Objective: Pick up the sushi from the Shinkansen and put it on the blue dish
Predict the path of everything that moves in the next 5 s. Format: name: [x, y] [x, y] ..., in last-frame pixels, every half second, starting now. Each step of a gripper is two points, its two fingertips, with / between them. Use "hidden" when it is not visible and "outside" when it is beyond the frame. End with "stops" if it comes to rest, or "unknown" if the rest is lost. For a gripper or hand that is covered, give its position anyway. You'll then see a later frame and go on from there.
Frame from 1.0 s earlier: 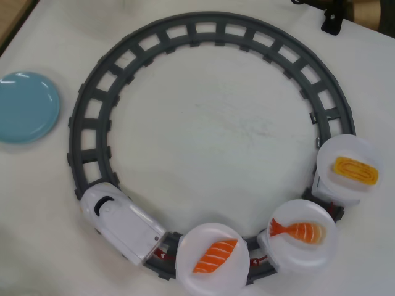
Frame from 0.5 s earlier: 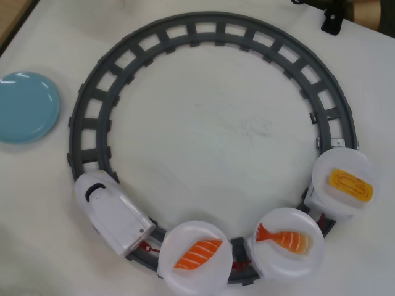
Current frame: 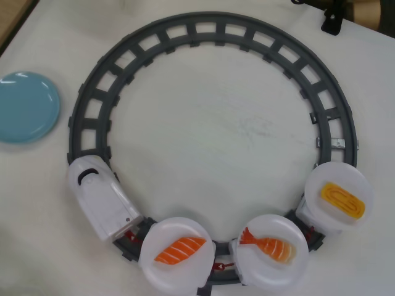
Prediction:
orange salmon sushi: [180, 250] [164, 244] [149, 236] [136, 226] [122, 216] [111, 203] [102, 190] [96, 176] [89, 162] [85, 147] [84, 132]
shrimp sushi: [270, 247] [254, 252] [237, 254] [219, 253] [202, 252] [184, 248] [169, 243] [154, 235] [140, 226] [126, 217] [115, 205]
yellow egg sushi: [343, 200] [333, 214] [322, 226] [308, 237] [294, 247] [278, 254] [261, 259] [242, 262] [224, 264] [205, 264] [187, 259]
white toy Shinkansen engine: [104, 198] [97, 184] [92, 170] [89, 155] [86, 140] [85, 126] [87, 112] [91, 100] [95, 88] [102, 77] [110, 66]
white plate on train car: [177, 255] [161, 249] [146, 241] [133, 231] [119, 220] [108, 207] [99, 194] [93, 180] [86, 165] [82, 151] [82, 135]
white plate on train car: [272, 250] [256, 256] [239, 259] [221, 259] [203, 259] [186, 256] [169, 251] [154, 243] [139, 235] [126, 225] [114, 212]
white plate on train car: [339, 196] [330, 209] [320, 220] [307, 231] [295, 240] [279, 248] [264, 254] [246, 257] [228, 259] [211, 260] [193, 257]
white robot gripper: outside outside outside outside outside outside outside outside outside [36, 124]/[49, 161] [51, 110]/[57, 146]

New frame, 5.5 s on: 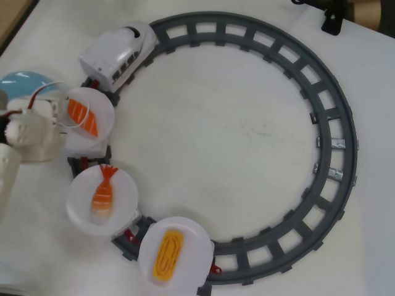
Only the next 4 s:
orange salmon sushi: [82, 117] [74, 99] [56, 84] hidden hidden [15, 109] stops
shrimp sushi: [104, 193] [96, 178] [90, 164] [86, 150] [84, 136] [84, 121] [85, 106] [89, 92] [95, 78]
yellow egg sushi: [169, 255] [151, 248] [136, 239] [122, 227] [109, 215] [98, 201] [89, 186] [82, 171] [77, 155]
white toy Shinkansen engine: [118, 56] [129, 48] [140, 40] [153, 33] [166, 28] [179, 23] [192, 19] [206, 17] [220, 16]
white plate on train car: [81, 120] [83, 105] [87, 91] [94, 78] [102, 65] [110, 54] [119, 43] [128, 34] [140, 26]
white plate on train car: [102, 200] [94, 186] [88, 172] [84, 157] [82, 142] [81, 126] [81, 111] [84, 98] [89, 84]
white plate on train car: [176, 254] [160, 248] [145, 240] [131, 229] [119, 218] [107, 206] [98, 192] [90, 178] [85, 164]
white robot gripper: [67, 97]/[64, 131] [74, 86]/[69, 110] [54, 72]/[49, 95] outside outside [9, 96]/[10, 120] outside outside outside

